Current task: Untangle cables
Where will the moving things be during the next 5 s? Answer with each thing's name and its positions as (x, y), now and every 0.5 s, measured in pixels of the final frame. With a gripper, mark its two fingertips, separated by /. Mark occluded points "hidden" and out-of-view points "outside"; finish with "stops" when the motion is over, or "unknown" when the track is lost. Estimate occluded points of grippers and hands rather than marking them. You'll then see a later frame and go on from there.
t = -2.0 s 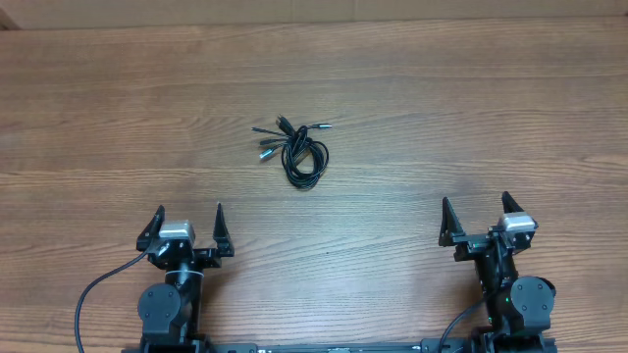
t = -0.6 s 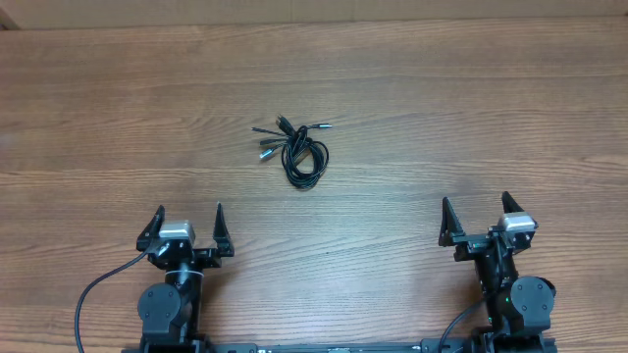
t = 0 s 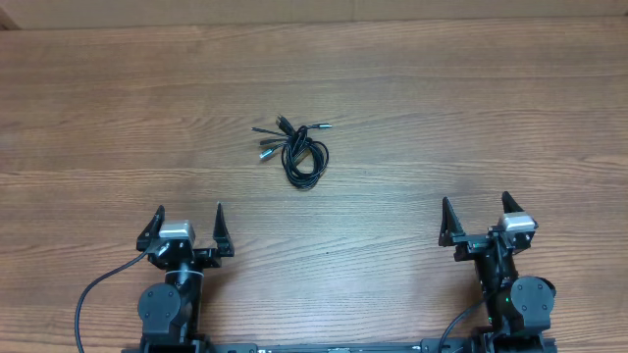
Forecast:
robot's left gripper: (166, 206)/(219, 205) (166, 206)/(219, 205) (167, 208)/(220, 206) (157, 216)/(213, 213) (159, 206)/(217, 206) (170, 177)/(226, 176) (209, 169)/(262, 173) (247, 167)/(295, 174) (260, 175)/(302, 172) (286, 166)/(313, 165) (277, 163)/(306, 157)

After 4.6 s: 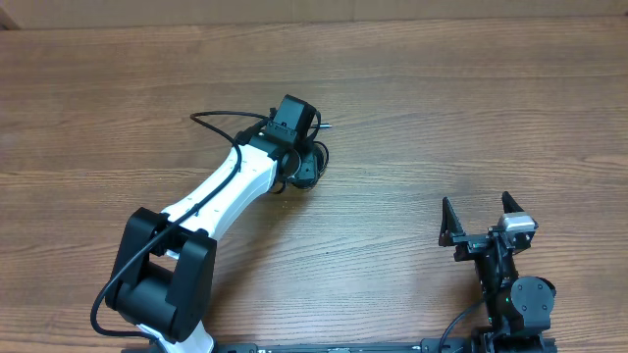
robot's left gripper: (282, 167)/(309, 165) (277, 162)/(305, 155) (274, 164)/(302, 157) (284, 173)/(290, 172) (275, 175)/(297, 171) stops

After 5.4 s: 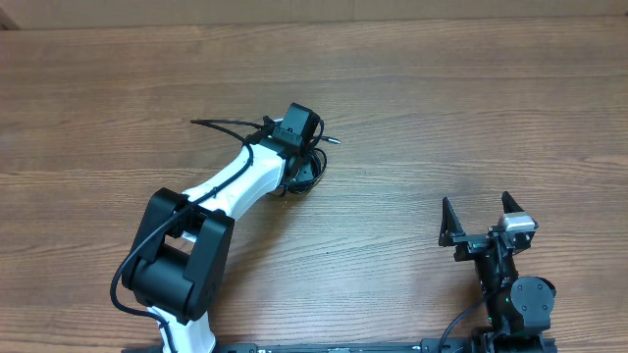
tangled black cable bundle: (300, 161) (300, 161) (301, 162) (307, 166) (317, 171) (315, 189) (310, 203) (315, 205) (324, 207) (334, 209) (343, 198)
robot's left gripper: (279, 172)/(293, 170) (284, 172)/(294, 171) (288, 172)/(289, 172) (287, 174)/(288, 174) (301, 167)/(301, 167) (294, 182)/(294, 183) (286, 196)/(286, 196) (290, 192)/(290, 193) (307, 195)/(307, 195) (312, 195)/(312, 196) (319, 186)/(319, 186)
robot's right gripper: (448, 199)/(501, 194) (448, 199)/(501, 194) (448, 199)/(501, 194) (448, 199)/(501, 194) (448, 199)/(501, 194) (448, 199)/(501, 194) (428, 209)/(472, 197) (433, 226)/(475, 204) (395, 222)/(411, 193) (400, 256)/(395, 213) (403, 266)/(393, 223)

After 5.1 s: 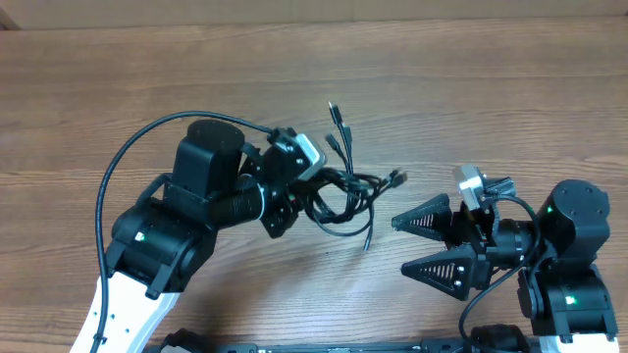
tangled black cable bundle: (344, 192) (367, 196) (383, 195) (390, 196) (399, 198) (401, 199) (391, 188) (379, 176) (363, 168) (352, 174) (365, 187)
robot's left gripper: (321, 180)/(321, 181) (343, 191)/(343, 191) (361, 184)/(361, 184) (373, 194)/(373, 194) (382, 188)/(383, 188) (385, 188)/(386, 188) (376, 172)/(377, 172) (357, 153)/(357, 153) (337, 144)/(337, 144) (332, 148)/(332, 148) (362, 161)/(362, 161)
robot's right gripper: (403, 266)/(393, 223) (403, 266)/(393, 219) (401, 263)/(394, 216) (399, 255)/(395, 214) (397, 236)/(396, 225) (396, 231)/(396, 231) (393, 242)/(393, 241) (392, 246)/(391, 246) (385, 241)/(397, 208) (388, 217)/(410, 197) (387, 218)/(404, 194)

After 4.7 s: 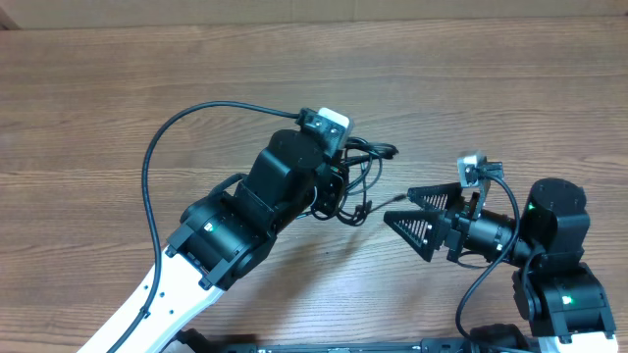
tangled black cable bundle: (352, 178) (373, 193) (396, 200) (406, 207) (411, 201) (406, 210) (404, 217) (406, 217) (405, 216) (398, 222) (391, 228)
robot's left gripper: (341, 153)/(341, 153) (369, 167)/(369, 167) (395, 174)/(395, 175) (403, 181)/(403, 182) (383, 159)/(408, 188) (280, 127)/(337, 149) (293, 154)/(333, 197) (343, 161)/(358, 212) (343, 152)/(339, 209) (361, 162)/(356, 201) (374, 185)/(369, 207)
robot's right gripper: (387, 217)/(407, 193) (387, 219)/(403, 195) (388, 219)/(400, 199) (394, 209)/(397, 204) (393, 206)/(393, 206) (387, 231)/(387, 231) (391, 248)/(391, 248) (392, 244)/(392, 244) (393, 242)/(393, 242) (385, 257)/(385, 257) (374, 262)/(374, 261)

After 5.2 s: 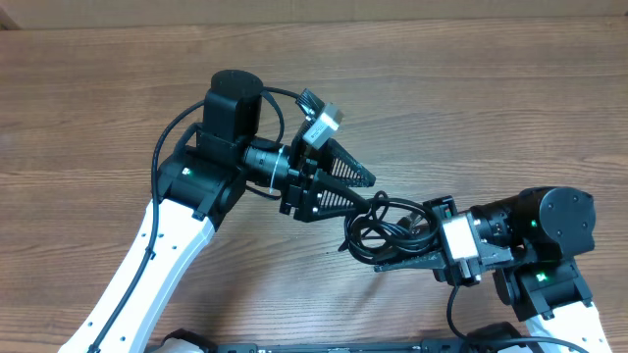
tangled black cable bundle: (388, 230) (386, 226) (385, 222) (363, 184) (336, 164) (305, 159) (306, 160) (331, 161) (366, 177) (379, 179) (388, 182)
robot's left gripper: (374, 185)/(369, 209) (383, 197)/(377, 223) (381, 205)/(381, 205) (347, 156)/(347, 156) (313, 140)/(313, 141) (283, 146)/(283, 146) (288, 147)/(288, 147) (316, 151)/(316, 151) (357, 160)/(357, 160) (371, 162)/(371, 162) (385, 168)/(385, 168)
robot's right gripper: (374, 262)/(374, 262) (375, 262)/(375, 262) (373, 259)/(373, 259) (354, 214)/(354, 214) (365, 185)/(364, 183) (367, 176)/(367, 175) (389, 190)/(391, 190) (384, 212)/(406, 196) (382, 225)/(395, 208) (383, 221)/(397, 206) (382, 228)/(394, 210)

